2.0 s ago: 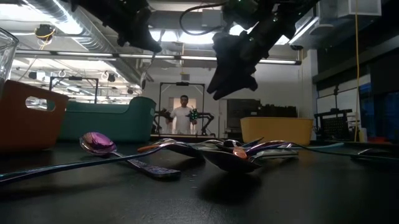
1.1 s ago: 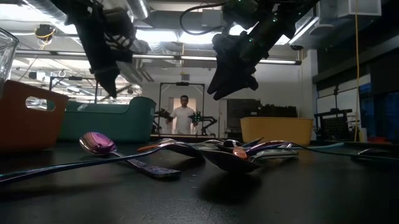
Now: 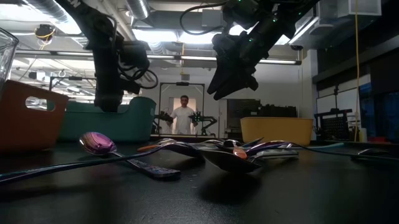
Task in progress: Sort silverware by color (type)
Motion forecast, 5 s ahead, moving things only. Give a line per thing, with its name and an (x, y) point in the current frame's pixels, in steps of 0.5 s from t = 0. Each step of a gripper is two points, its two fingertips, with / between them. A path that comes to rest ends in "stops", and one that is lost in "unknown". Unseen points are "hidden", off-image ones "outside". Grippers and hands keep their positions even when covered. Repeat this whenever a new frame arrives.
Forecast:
teal-handled fork: (244, 144) (244, 144) (244, 144) (244, 144) (244, 144) (244, 144) (244, 144) (244, 144) (239, 140) (216, 110) (197, 87)
robot's left gripper: (115, 122)/(115, 123) (116, 122)/(116, 124) (116, 121)/(116, 124) (116, 121)/(116, 124) (117, 122)/(117, 124) (117, 122)/(117, 124) (117, 122)/(117, 124) (117, 122)/(117, 124) (117, 119)/(117, 122) (122, 100)/(122, 102) (125, 76)/(126, 76)
robot's right gripper: (209, 93)/(214, 98) (209, 93)/(214, 98) (223, 104)/(229, 106) (237, 124)/(243, 124) (241, 142)/(247, 141) (242, 149)/(248, 148) (244, 149)/(246, 149) (244, 149)/(244, 149) (240, 141)/(240, 141) (213, 108)/(213, 108) (195, 87)/(195, 87)

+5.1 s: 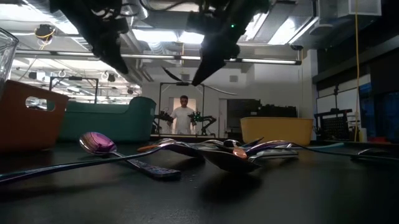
teal-handled fork: (194, 83) (183, 62) (173, 34) (169, 22) (168, 22) (169, 23) (168, 22) (167, 21) (166, 21) (165, 21) (163, 17)
robot's left gripper: (127, 72)/(128, 72) (141, 60)/(145, 53) (158, 39)/(162, 28) (166, 43)/(170, 32) (172, 38)/(176, 25) (175, 36)/(179, 24) (174, 29)/(178, 16) (168, 28)/(172, 14) (160, 29)/(164, 14) (160, 27)/(163, 15) (164, 18)/(164, 17)
robot's right gripper: (194, 84)/(194, 84) (186, 65)/(186, 65) (159, 27)/(159, 27) (150, 14)/(150, 14) (149, 12)/(149, 12) (151, 16)/(151, 16) (153, 18)/(153, 18) (148, 11)/(148, 11) stops

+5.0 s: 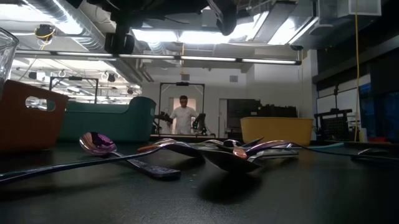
teal-handled fork: (163, 17) (163, 17) (163, 17) (161, 18) (123, 24) (77, 42) (42, 58) (28, 68) (22, 78) hidden hidden
robot's left gripper: (164, 18)/(164, 17) (164, 19)/(164, 19) (164, 21)/(164, 21) (166, 24)/(166, 24) (156, 23)/(156, 23) (83, 38)/(83, 38) (21, 61)/(21, 61) (6, 68)/(6, 68) outside outside outside
robot's right gripper: (147, 10)/(147, 10) (147, 10)/(147, 10) (148, 11)/(145, 6) (151, 11)/(146, 2) outside (206, 25)/(203, 21) (201, 42)/(200, 41) (201, 47)/(201, 47) stops

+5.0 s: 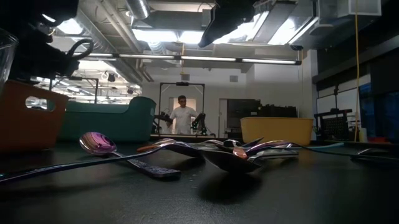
large silver spoon: (186, 144) (186, 144) (186, 144) (186, 144) (186, 144) (186, 144) (186, 144) (186, 144) (186, 144) (186, 144) (188, 131)
robot's left gripper: outside outside outside outside outside (45, 49)/(36, 42) (60, 50)/(53, 45) (61, 50)/(54, 45) (67, 49)/(60, 44) (79, 48)/(74, 44) (96, 45)/(93, 41)
robot's right gripper: (201, 46)/(200, 46) (201, 46)/(200, 46) (201, 46)/(200, 46) (201, 46)/(200, 46) (186, 74)/(185, 73) (188, 125)/(187, 125) (189, 144)/(189, 143) (190, 148)/(190, 147) (190, 149)/(190, 148) (190, 149)/(190, 149) (189, 135)/(189, 135)

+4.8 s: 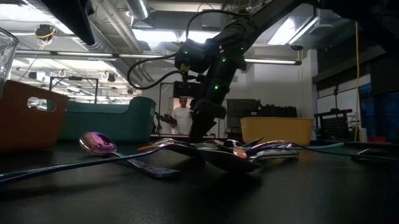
large silver spoon: (186, 144) (190, 112) (208, 82) (237, 62) (246, 52) (254, 43) (257, 24) (239, 11) (227, 7) (217, 4) hidden
robot's left gripper: (93, 46)/(90, 42) (98, 43)/(96, 40) (100, 42)/(97, 38) (103, 39)/(101, 34) (107, 36)/(105, 30) (140, 38)/(142, 33) (177, 38)/(179, 30) (195, 24)/(199, 15) (197, 17)/(201, 8) (199, 9)/outside (198, 2)/outside
robot's right gripper: (190, 146)/(190, 146) (195, 114)/(195, 114) (212, 84)/(212, 84) (241, 64)/(241, 64) (262, 53)/(262, 53) (260, 46)/(260, 46) (260, 23)/(260, 23) (229, 0)/(229, 0) (205, 4)/(205, 4) outside outside

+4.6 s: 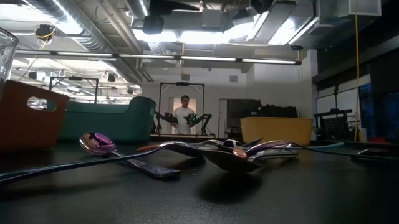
large silver spoon: (215, 4) hidden hidden hidden hidden hidden hidden (188, 4) (197, 21) (200, 48) (205, 49)
robot's left gripper: (199, 7)/outside outside (198, 2)/outside (202, 1)/outside outside outside outside outside (205, 10)/(205, 10) (204, 22)/(204, 22) (207, 15)/(207, 15)
robot's right gripper: outside outside outside outside outside outside outside outside (225, 0)/outside (237, 25)/(237, 24) (224, 29)/(225, 31)

